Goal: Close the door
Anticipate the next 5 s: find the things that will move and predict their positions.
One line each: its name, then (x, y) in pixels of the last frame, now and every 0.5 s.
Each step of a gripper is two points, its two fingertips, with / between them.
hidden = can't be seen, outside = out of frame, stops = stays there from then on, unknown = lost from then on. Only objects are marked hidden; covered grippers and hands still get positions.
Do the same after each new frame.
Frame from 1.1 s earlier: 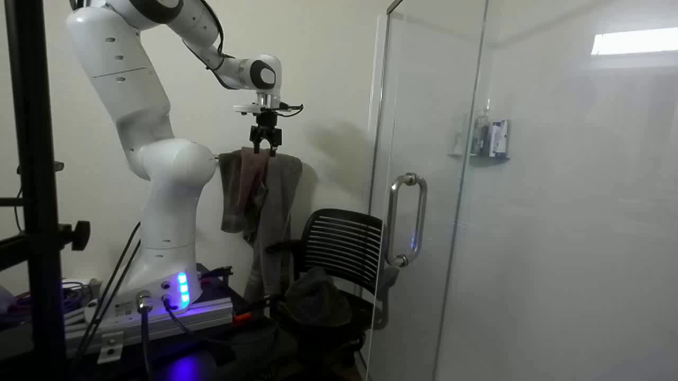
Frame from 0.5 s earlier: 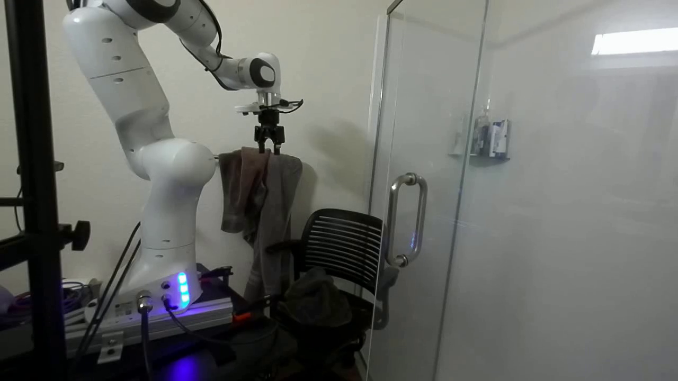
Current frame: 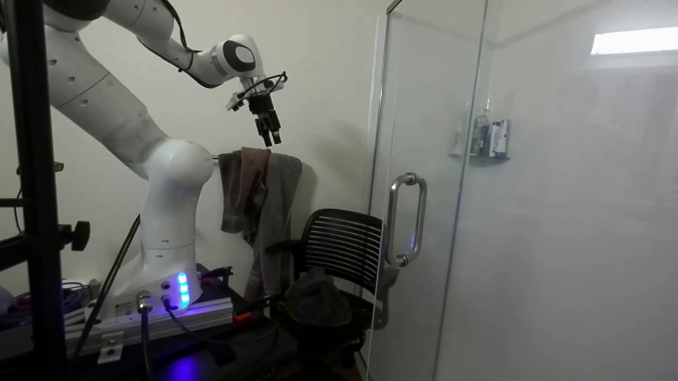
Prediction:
gripper: (280, 143)/(270, 146) (276, 120)/(275, 127) (280, 116)/(279, 125) (299, 80)/(309, 95) (332, 96)/(329, 97) (332, 103)/(323, 104) (366, 96)/(357, 105) (387, 100)/(384, 113) (396, 124)/(398, 126) stops

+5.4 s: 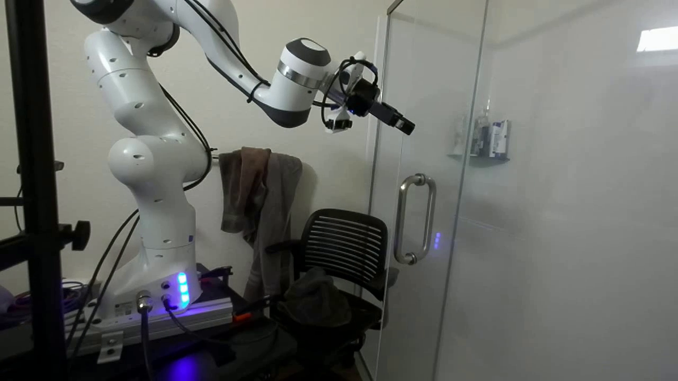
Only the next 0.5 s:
glass shower door with metal handle: (539, 193) (558, 193)
gripper: (412, 132)/(412, 130) (436, 147)/(432, 141)

